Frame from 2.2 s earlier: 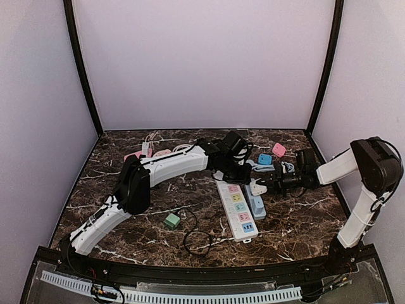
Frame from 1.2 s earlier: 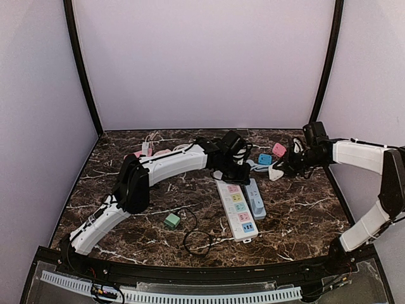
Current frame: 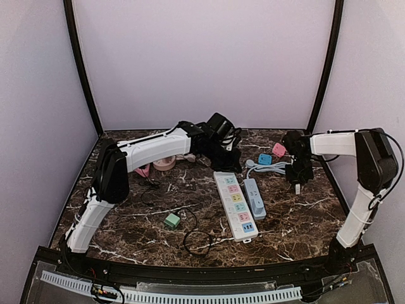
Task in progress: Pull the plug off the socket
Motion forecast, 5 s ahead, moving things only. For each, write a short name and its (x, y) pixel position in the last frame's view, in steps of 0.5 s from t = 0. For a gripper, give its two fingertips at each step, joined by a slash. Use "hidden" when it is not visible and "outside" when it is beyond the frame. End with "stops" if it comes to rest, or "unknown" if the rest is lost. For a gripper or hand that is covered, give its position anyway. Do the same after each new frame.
white square plug adapter: (297, 187) (295, 188) (292, 189) (288, 189) stops
light blue cube plug: (258, 205) (258, 205) (258, 205) (258, 205) (258, 205) (258, 205) (258, 205) (258, 205) (255, 200) (250, 194) (250, 194)
light blue power strip: (254, 198) (254, 198) (254, 198) (254, 198) (254, 198) (254, 198) (254, 198) (254, 198) (251, 194) (246, 188) (246, 187)
robot's left gripper: (241, 172)/(241, 172) (240, 173)/(241, 173) (240, 174)/(240, 174) (240, 174)/(240, 174) (240, 175)/(240, 175) (243, 173)/(243, 173) (249, 176)/(249, 176) (252, 186)/(252, 186) (251, 189)/(252, 189) (248, 187)/(248, 187) (245, 186)/(245, 186)
robot's right gripper: (294, 183)/(299, 183) (288, 186)/(296, 185) (283, 186)/(294, 185) (280, 185)/(292, 184) (265, 182)/(278, 182) (253, 200)/(267, 200) (254, 205)/(264, 204) (254, 204)/(261, 203) (253, 203)/(260, 201) (245, 193)/(252, 192) (245, 193)/(251, 192)

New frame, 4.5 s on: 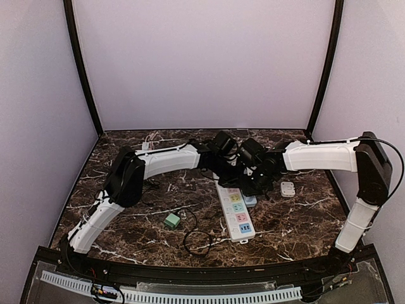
light blue cube plug: (250, 194) (250, 194) (251, 193) (251, 193) (251, 194) (251, 191) (257, 184) (267, 177) (265, 175) (265, 178) (267, 180)
robot's left gripper: (247, 187)/(248, 187) (245, 186)/(245, 186) (245, 185)/(245, 185) (245, 185)/(245, 185) (245, 186)/(245, 186) (245, 186)/(245, 186) (245, 186)/(246, 186) (244, 185)/(245, 185) (230, 168)/(230, 168) (212, 167)/(212, 167) (206, 162)/(206, 162)
robot's right gripper: (245, 193)/(252, 192) (245, 193)/(251, 192) (246, 191)/(253, 190) (246, 192)/(252, 191) (248, 192)/(254, 191) (244, 189)/(251, 188) (250, 183)/(257, 182) (267, 168)/(272, 170) (261, 171)/(265, 173) (263, 173)/(268, 176) (264, 175)/(273, 180)

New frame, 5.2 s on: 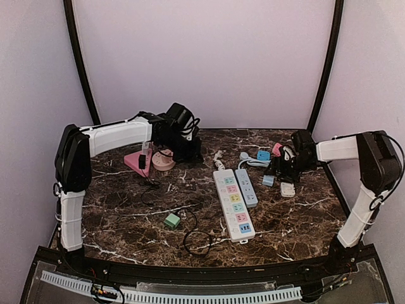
round pink socket: (164, 161) (164, 161) (164, 161) (164, 161) (164, 162) (165, 167) (173, 180) (181, 184) (187, 183) (187, 181) (181, 176)
small pink plug: (165, 154) (165, 154) (165, 154) (165, 154) (165, 155) (167, 161) (175, 174) (181, 177) (185, 175) (185, 174) (180, 169)
robot's left gripper: (202, 161)/(202, 161) (179, 151)/(181, 150) (163, 145)/(171, 145) (162, 149)/(170, 151) (163, 155)/(170, 157) (165, 159)/(170, 161) (174, 173)/(180, 175) (180, 175)/(186, 174) (185, 173)/(190, 171) (184, 172)/(189, 169) (178, 167)/(183, 164)
robot's right gripper: (265, 173)/(277, 179) (259, 167)/(277, 173) (249, 156)/(267, 160) (244, 156)/(262, 161) (242, 157)/(260, 162) (232, 163)/(249, 168) (206, 168)/(220, 174) (193, 175)/(205, 182) (193, 174)/(201, 179) (195, 173)/(199, 176) (190, 167)/(194, 170)

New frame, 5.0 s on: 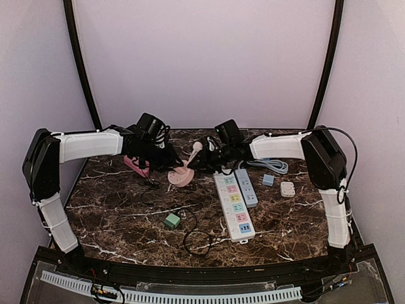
round pink socket: (181, 176) (175, 178) stops
small pink plug: (180, 169) (175, 171) (171, 172) (171, 172) (165, 166) (156, 157) (130, 150) (106, 156) (100, 168) (101, 173) (103, 175)
robot's left gripper: (177, 168)/(183, 165) (172, 170)/(178, 168) (169, 170)/(175, 168) (171, 171)/(177, 170) (171, 170)/(177, 167) (164, 162)/(170, 159) (125, 153)/(131, 150) (100, 150)/(106, 147) (96, 166)/(102, 166) (96, 171)/(105, 172) (100, 171)/(112, 171)
robot's right gripper: (189, 167)/(194, 170) (185, 170)/(189, 173) (183, 170)/(187, 172) (183, 171)/(187, 174) (189, 173)/(193, 175) (195, 176)/(198, 177) (189, 151)/(208, 155) (198, 146)/(219, 147) (202, 149)/(223, 149) stops

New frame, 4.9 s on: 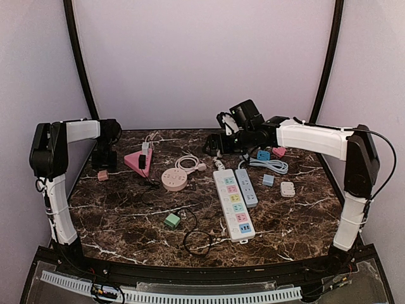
pink triangular socket: (140, 161) (140, 161) (140, 161) (140, 161) (141, 162) (144, 160) (150, 157) (155, 156) (158, 157) (158, 159) (162, 166)
black plug with cable: (142, 161) (142, 161) (142, 161) (142, 161) (143, 163) (143, 162) (146, 161) (150, 161) (152, 162) (152, 163) (152, 158)
white charger with cable: (146, 148) (146, 148) (146, 148) hidden hidden hidden (149, 141) (152, 140) (154, 141) (154, 142) (159, 149)
robot's left gripper: (99, 171)/(111, 171) (115, 156)/(128, 155) (133, 147)/(147, 147) (138, 159)/(149, 160) (140, 161)/(146, 161) (140, 160)/(146, 160) (142, 162)/(147, 160) (146, 160)/(152, 158) (150, 161)/(155, 159) (149, 163)/(154, 161) (150, 157)/(156, 155)
robot's right gripper: (203, 151)/(224, 151) (204, 152)/(225, 152) (204, 152)/(225, 152) (203, 153)/(224, 154) (195, 155)/(214, 157) (179, 155)/(196, 160) (161, 157)/(174, 163) (156, 158)/(165, 164) (157, 157)/(161, 161) (157, 158)/(161, 161) (162, 166)/(167, 168)

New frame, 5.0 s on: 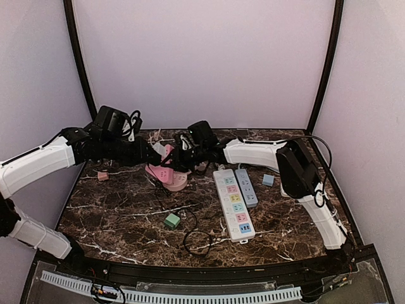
pink triangular socket: (162, 167) (165, 163) (171, 158) (177, 158) (182, 158) (182, 158) (182, 159) (180, 159) (171, 163) (162, 181) (157, 192)
black plug with cable: (154, 158) (124, 158) (118, 167) (127, 166) (133, 166) (134, 168) (134, 168) (134, 168) (134, 168) hidden hidden
white charger with cable: (159, 149) (162, 146) (167, 142) (174, 142) (178, 142) (178, 142) (179, 143) (176, 142) (167, 147) (158, 166) (153, 178)
robot's left gripper: (150, 157)/(156, 155) (120, 156)/(126, 154) (114, 165)/(120, 164) (125, 166)/(131, 166) (130, 166)/(136, 164) (127, 171)/(139, 165) (122, 160)/(136, 153) (147, 149)/(159, 142) (160, 153)/(172, 147) (153, 162)/(164, 159) (147, 178)/(157, 175)
robot's right gripper: (162, 165)/(167, 168) (166, 162)/(171, 164) (172, 158)/(177, 160) (180, 155)/(185, 157) (183, 158)/(187, 160) (183, 158)/(187, 160) (183, 158)/(188, 160) (181, 157)/(186, 159) (172, 164)/(177, 166) (161, 181)/(166, 183) (156, 193)/(161, 195)

